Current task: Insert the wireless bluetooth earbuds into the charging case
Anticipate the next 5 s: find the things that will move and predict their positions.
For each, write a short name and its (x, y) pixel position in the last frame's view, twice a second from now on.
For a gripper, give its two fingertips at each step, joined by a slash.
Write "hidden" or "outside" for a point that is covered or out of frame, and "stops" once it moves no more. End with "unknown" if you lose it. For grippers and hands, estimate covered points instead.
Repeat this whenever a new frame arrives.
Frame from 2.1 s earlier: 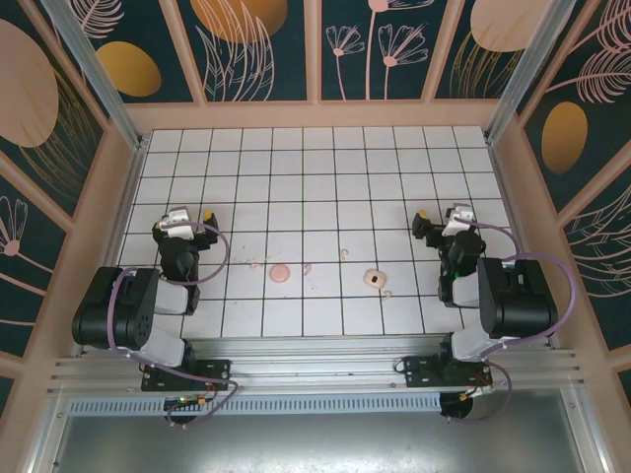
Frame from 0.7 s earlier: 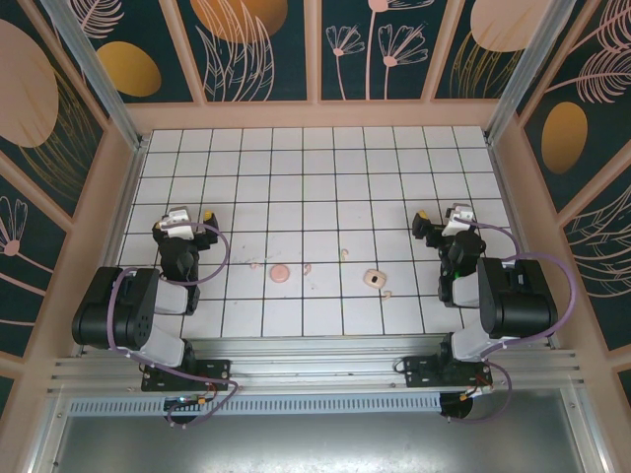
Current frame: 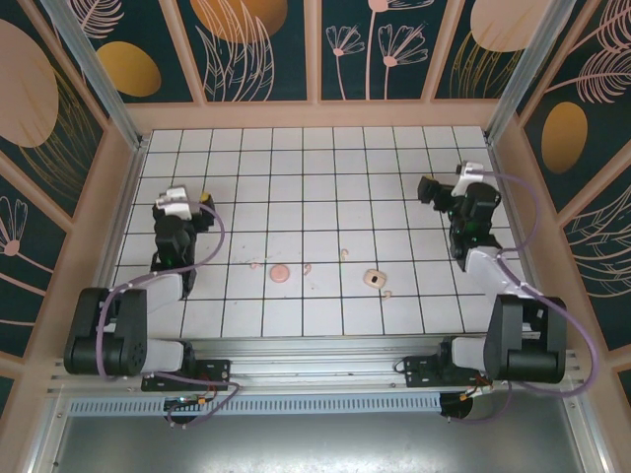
beige charging case: (375, 279) (375, 279) (375, 279) hidden hidden hidden hidden (306, 199) (299, 205) (293, 211) (302, 214)
robot's left gripper: (170, 199)/(202, 195) (222, 190)/(249, 193) (230, 212)/(258, 215) (230, 216)/(257, 220) (231, 216)/(257, 220) (246, 216)/(264, 221) (281, 216)/(294, 229) (289, 212)/(302, 227) (290, 209)/(302, 224) (292, 212)/(299, 220) (302, 211)/(306, 218)
robot's right gripper: (428, 178)/(462, 182) (387, 223)/(414, 232) (368, 269)/(392, 278) (366, 277)/(388, 285) (368, 280)/(386, 286) (356, 249)/(372, 255) (325, 198)/(336, 202) (305, 201)/(312, 204) (294, 209)/(300, 213) (290, 213)/(296, 217) (306, 211)/(318, 208)

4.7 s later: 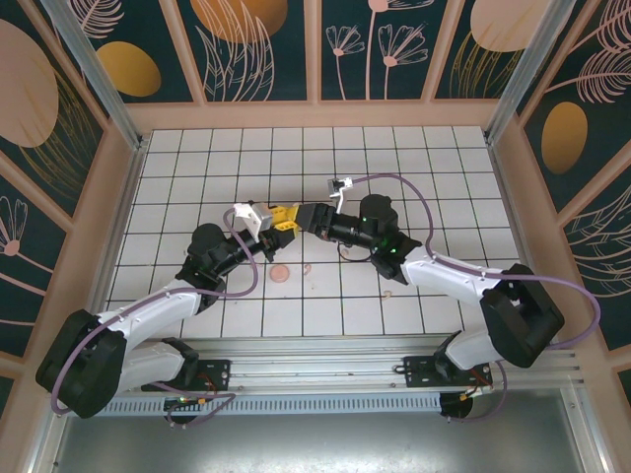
beige charging case: (293, 211) (308, 216) (315, 228) (315, 230) (316, 231) (319, 235) (316, 242) (313, 245) stops
robot's left gripper: (293, 212)/(298, 220) (306, 217)/(309, 224) (312, 226)/(314, 236) (312, 228)/(313, 238) (312, 227)/(313, 243) (303, 219)/(311, 243) (305, 231)/(310, 254) (307, 236)/(310, 255) (309, 243)/(310, 251) stops
robot's right gripper: (290, 213)/(297, 217) (323, 209)/(336, 197) (329, 238)/(332, 217) (324, 241)/(322, 222) (323, 238)/(322, 232) (334, 230)/(335, 224) (325, 248)/(325, 243) (322, 250)/(321, 244) (321, 248)/(321, 242) (316, 250)/(316, 234) (319, 239)/(320, 222)

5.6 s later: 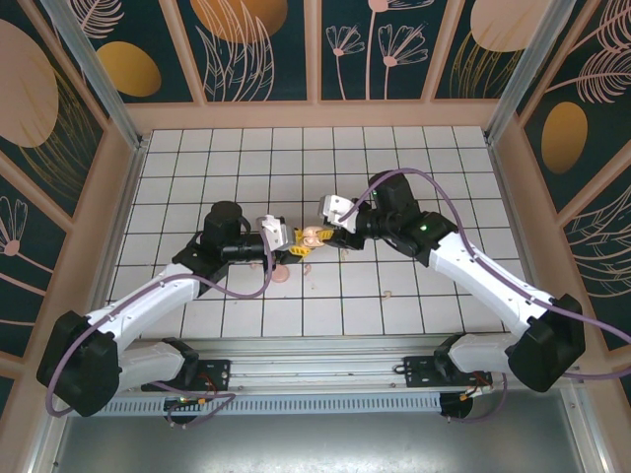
robot's right gripper: (320, 233)/(323, 217) (348, 208)/(359, 196) (330, 244)/(336, 224) (322, 256)/(322, 234) (318, 251)/(319, 231) (319, 246)/(321, 226) (319, 243)/(321, 223) (323, 231)/(327, 211) stops

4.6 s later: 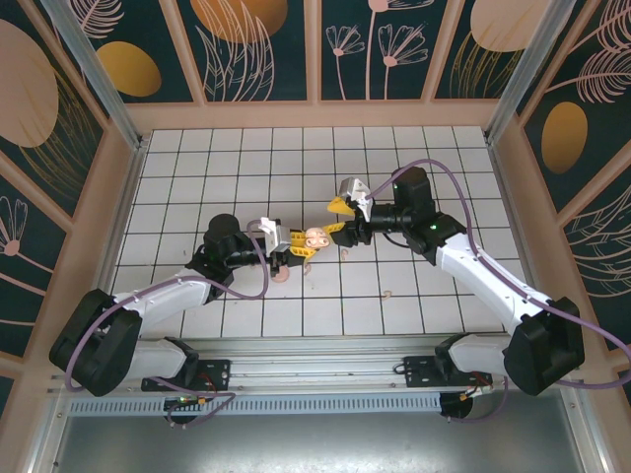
robot's right gripper: (324, 229)/(328, 210) (324, 227)/(329, 209) (324, 227)/(329, 209) (342, 209)/(355, 203) (377, 256)/(393, 261) (383, 293)/(396, 298) (378, 293)/(391, 298) (373, 283)/(385, 287) (376, 277)/(389, 279) (376, 291)/(388, 290) (377, 290)/(385, 290)

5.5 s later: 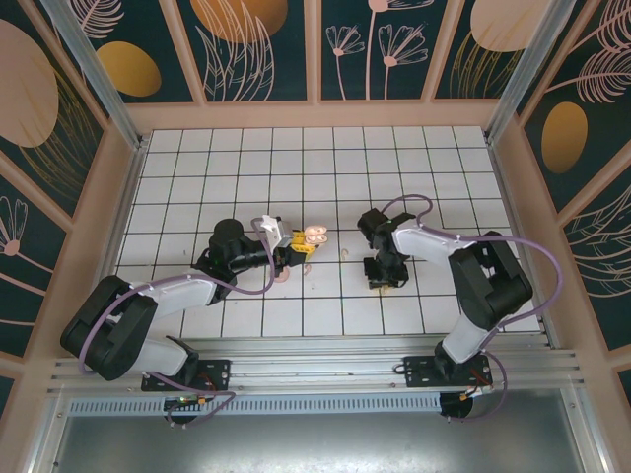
beige charging case: (315, 236) (315, 234) (318, 228) (318, 226) stops
beige earbud: (383, 290) hidden hidden (326, 225) (325, 225) stops
robot's left gripper: (313, 242)/(314, 247) (313, 240)/(315, 245) (316, 235)/(318, 240) (317, 232)/(319, 237) stops
robot's right gripper: (377, 287)/(384, 287) (364, 243)/(370, 243) (343, 212)/(347, 211) (330, 219)/(334, 217) (328, 223)/(332, 221) (327, 222)/(330, 220) (327, 221)/(331, 218) (326, 223)/(330, 220) (325, 225)/(330, 222) (321, 228)/(330, 223) (329, 222)/(341, 215)

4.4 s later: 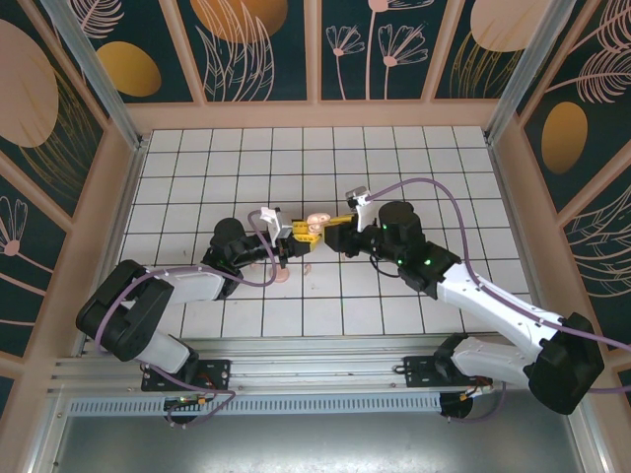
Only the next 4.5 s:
robot's right gripper: (322, 228)/(330, 223) (323, 227)/(335, 220) (348, 215)/(360, 214) (356, 239)/(369, 240) (344, 248)/(355, 249) (341, 251)/(351, 251) (338, 254)/(347, 254) (339, 254)/(347, 254) (341, 249)/(348, 250) (349, 225)/(355, 225)

